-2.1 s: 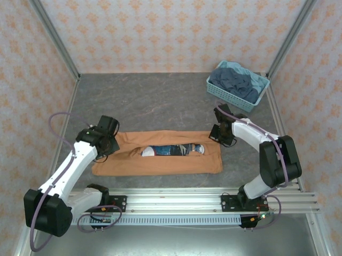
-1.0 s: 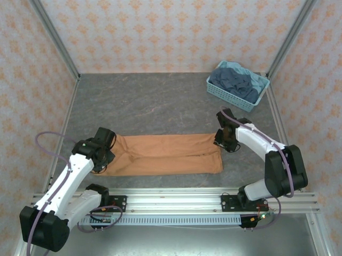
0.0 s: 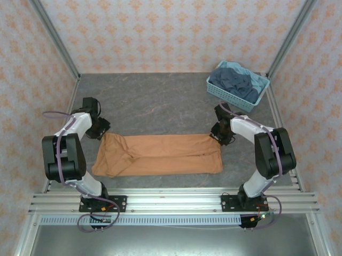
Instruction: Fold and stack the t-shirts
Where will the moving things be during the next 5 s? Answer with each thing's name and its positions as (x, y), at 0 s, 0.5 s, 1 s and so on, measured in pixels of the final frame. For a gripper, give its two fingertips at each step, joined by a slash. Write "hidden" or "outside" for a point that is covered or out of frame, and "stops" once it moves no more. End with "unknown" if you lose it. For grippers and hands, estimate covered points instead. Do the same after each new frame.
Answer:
orange t-shirt: (159, 155) (160, 151) (163, 137) stops
robot's left gripper: (102, 136)/(106, 131) (100, 134)/(100, 134) (104, 122)/(104, 122) (106, 118)/(112, 113) (127, 136)/(134, 132) (111, 141)/(120, 135) (112, 157)/(118, 152) (113, 149)/(113, 149) (108, 146)/(108, 146) (98, 142)/(108, 136) (119, 149)/(124, 144)
robot's right gripper: (214, 138)/(218, 141) (219, 137)/(220, 137) (219, 121)/(221, 122) (212, 122)/(214, 124) (205, 131)/(208, 132) (205, 131)/(208, 133) (205, 131)/(208, 133) (205, 131)/(208, 133) (205, 131)/(208, 133) (212, 132)/(218, 137) (216, 123)/(219, 125)

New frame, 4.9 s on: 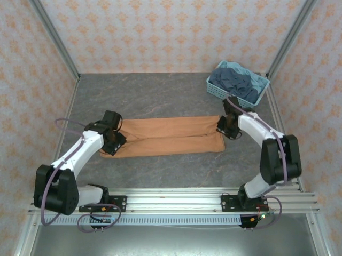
orange t-shirt: (163, 137) (163, 134) (174, 126) (176, 123) (176, 122) (176, 122) (176, 122) (176, 123) (175, 127) stops
robot's left gripper: (115, 150)/(121, 144) (123, 140)/(126, 136) (148, 97)/(151, 94) (167, 88)/(172, 82) (149, 83)/(156, 76) (146, 160)/(152, 155) (158, 165)/(164, 161) (160, 166)/(160, 166) (155, 169)/(155, 169) (157, 173)/(161, 172) (148, 173)/(159, 170)
robot's right gripper: (220, 131)/(224, 134) (210, 123)/(212, 124) (203, 151)/(205, 152) (181, 152)/(183, 154) (202, 139)/(206, 146) (198, 152)/(206, 157) (194, 160)/(201, 163) (196, 164)/(196, 164) (196, 169)/(196, 169) (195, 169)/(195, 169) (197, 172)/(197, 172)

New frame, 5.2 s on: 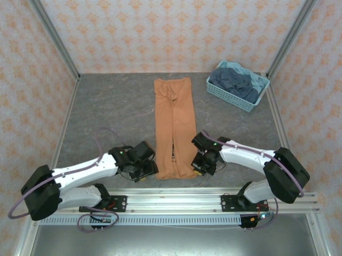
orange t-shirt: (175, 130) (175, 130) (175, 130) (174, 126) (174, 114) (174, 111) (174, 109) (174, 107) (174, 103) (174, 101) (171, 115)
robot's left gripper: (145, 176)/(155, 172) (153, 176)/(161, 172) (161, 174)/(161, 174) (162, 159)/(162, 159) (161, 127)/(161, 127) (161, 110)/(161, 110) (154, 109)/(163, 102) (150, 137)/(157, 128) (161, 134)/(162, 132) (162, 106)/(162, 106) (157, 142)/(157, 142)
robot's right gripper: (197, 172)/(197, 172) (197, 172)/(197, 172) (197, 173)/(197, 173) (193, 161)/(193, 161) (192, 127)/(192, 127) (189, 108)/(189, 108) (189, 103)/(196, 108) (192, 129)/(200, 136) (194, 137)/(196, 140) (191, 112)/(191, 112) (190, 147)/(190, 147)

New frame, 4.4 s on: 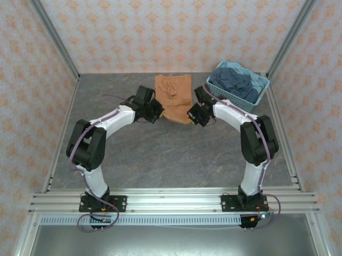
orange t-shirt: (174, 99) (172, 113) (170, 126) (167, 140) (166, 135) (165, 131) (166, 131) (166, 132) (166, 132) (166, 132) (138, 116)
robot's left gripper: (162, 112)/(163, 112) (158, 131)/(158, 131) (153, 161)/(153, 161) (151, 148)/(152, 148) (147, 126)/(148, 124) (141, 117)/(148, 108) (151, 142)/(156, 136) (148, 144)/(153, 139) (158, 150)/(163, 140) (166, 153)/(168, 145) (155, 135)/(155, 135)
robot's right gripper: (191, 120)/(191, 120) (190, 135)/(190, 135) (190, 164)/(190, 164) (190, 144)/(190, 144) (184, 115)/(184, 115) (183, 107)/(191, 114) (179, 134)/(179, 135) (182, 144)/(183, 145) (189, 125)/(196, 135) (193, 129)/(199, 140) (196, 131)/(201, 142)

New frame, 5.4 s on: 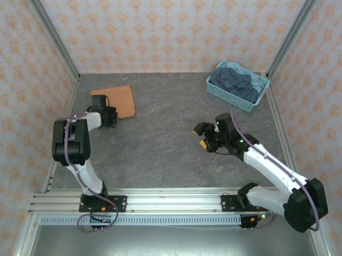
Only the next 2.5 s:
orange t-shirt: (113, 102) (107, 89) stops
robot's left gripper: (116, 117)/(116, 117) (106, 100)/(106, 100) (105, 102)/(113, 86) (86, 109)/(101, 93) (89, 134)/(108, 127) (94, 123)/(112, 118)
robot's right gripper: (194, 131)/(200, 141) (189, 119)/(196, 129) (191, 104)/(203, 118) (226, 91)/(241, 105) (238, 124)/(257, 133) (238, 117)/(255, 124)

